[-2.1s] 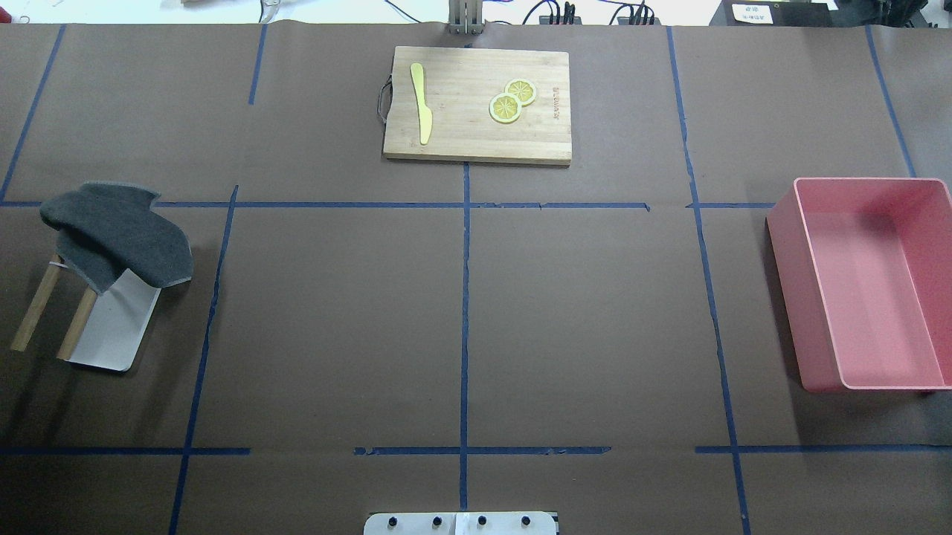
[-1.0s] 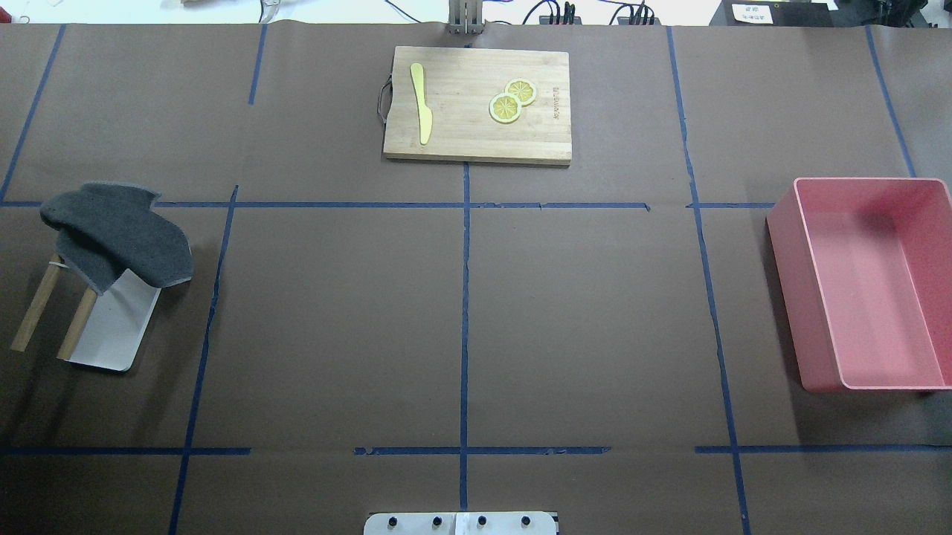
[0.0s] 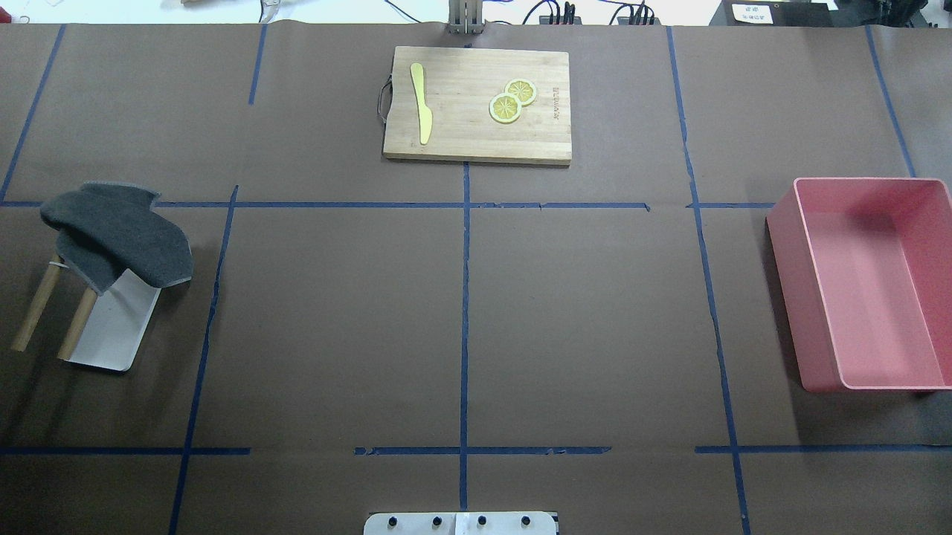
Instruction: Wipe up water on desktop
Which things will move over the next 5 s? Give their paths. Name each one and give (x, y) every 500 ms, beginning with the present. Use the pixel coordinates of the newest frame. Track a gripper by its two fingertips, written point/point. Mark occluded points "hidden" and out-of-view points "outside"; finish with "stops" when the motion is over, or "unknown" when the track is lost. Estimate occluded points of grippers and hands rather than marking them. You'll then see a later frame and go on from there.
grey and pink cloth: (117, 236) (117, 236) (118, 236) (119, 236) (120, 236) (113, 225) (82, 193) (115, 176) (162, 162) (210, 150) (291, 184)
robot's left gripper: outside outside/(31, 181) (13, 199)/(66, 194) (22, 203)/(70, 199) (42, 205)/(62, 203) (37, 191)/(40, 191) (5, 158)/(7, 157) (39, 94)/(43, 92) (110, 85)/(114, 83) (170, 108)/(173, 106) (251, 143)/(254, 142)
robot's right gripper: outside outside outside outside outside outside (951, 135)/outside (828, 135)/(873, 130) (641, 139)/(695, 128) (503, 185)/(563, 167) (434, 234)/(496, 205)

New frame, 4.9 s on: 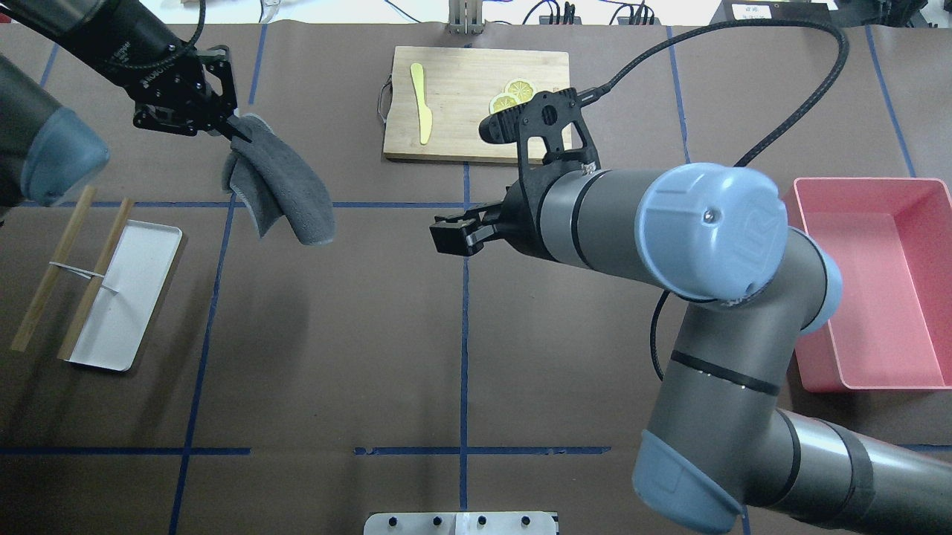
grey and pink cloth: (278, 180) (344, 203) (386, 236) (418, 255) (432, 266) (432, 269) (428, 273) (428, 273) (432, 271) (455, 280) (532, 297)
robot's left gripper: (237, 138)/(240, 136) (311, 161)/(315, 159) (364, 197)/(367, 196) (401, 215)/(405, 213) (420, 226)/(423, 225) (422, 228)/(425, 226) (422, 228)/(425, 227) (420, 229)/(426, 226) (385, 222)/(441, 192) (303, 166)/(365, 128) (195, 113)/(254, 79)
robot's right gripper: (442, 225)/(504, 198) (415, 264)/(477, 231) (407, 281)/(468, 244) (405, 284)/(466, 247) (400, 292)/(460, 255) (393, 294)/(447, 259) (405, 282)/(432, 266) (419, 274)/(422, 272) (421, 273)/(424, 271) (469, 288)/(472, 286) (575, 316)/(579, 314)

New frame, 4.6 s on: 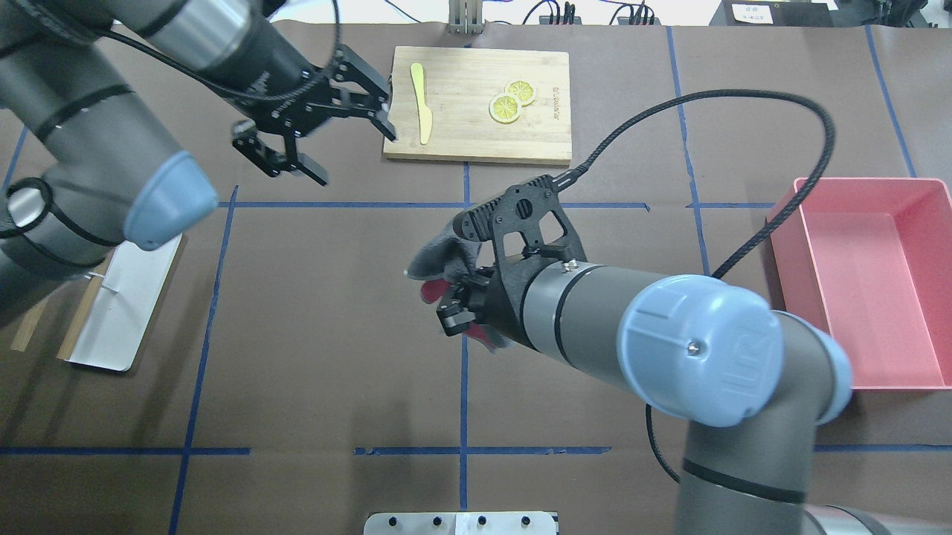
grey and pink cloth: (461, 282) (557, 303) (623, 324) (613, 348) (600, 355) (606, 328) (626, 300) (666, 268) (648, 292) (604, 340) (570, 375)
robot's left gripper: (277, 152)/(338, 114) (166, 102)/(225, 71) (26, 59)/(91, 49) outside/(10, 80) outside/(1, 90) outside/(0, 90) outside/(1, 88) outside outside outside outside
robot's right gripper: (492, 295)/(495, 293) (590, 316)/(594, 315) (607, 304)/(611, 303) (589, 334)/(592, 333) (566, 349)/(569, 348) (580, 322)/(582, 322) (631, 265)/(634, 264) (673, 240)/(675, 239) (640, 268)/(643, 267) (580, 335)/(583, 334) (555, 368)/(557, 367)

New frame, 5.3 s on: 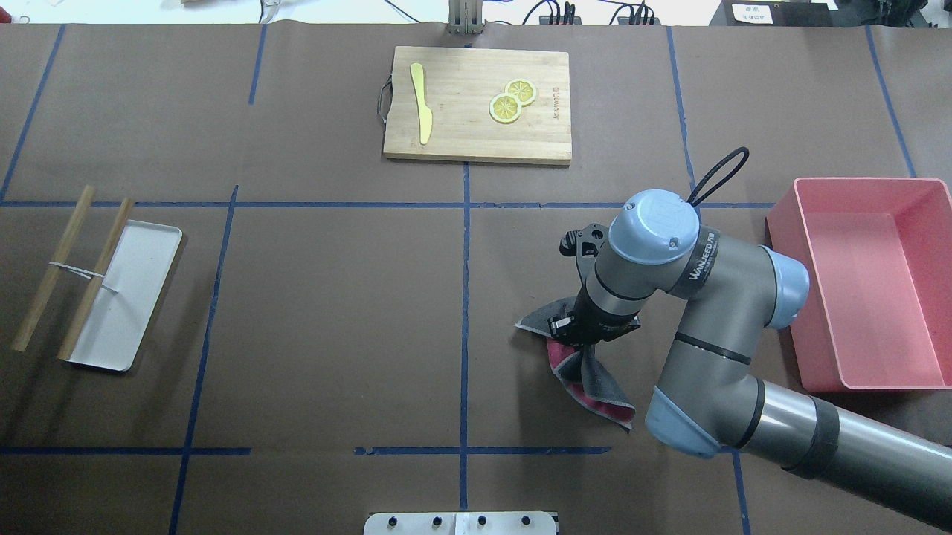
grey and pink cloth: (576, 361) (612, 313) (647, 274) (712, 245) (811, 225) (910, 206) (880, 251) (864, 273) stops
robot's right gripper: (566, 348)/(569, 348) (598, 302)/(601, 302) (636, 261)/(639, 261) (697, 229)/(700, 228) (808, 196)/(811, 196) (916, 202)/(919, 201) (927, 222)/(940, 219) (938, 220)/outside outside outside outside

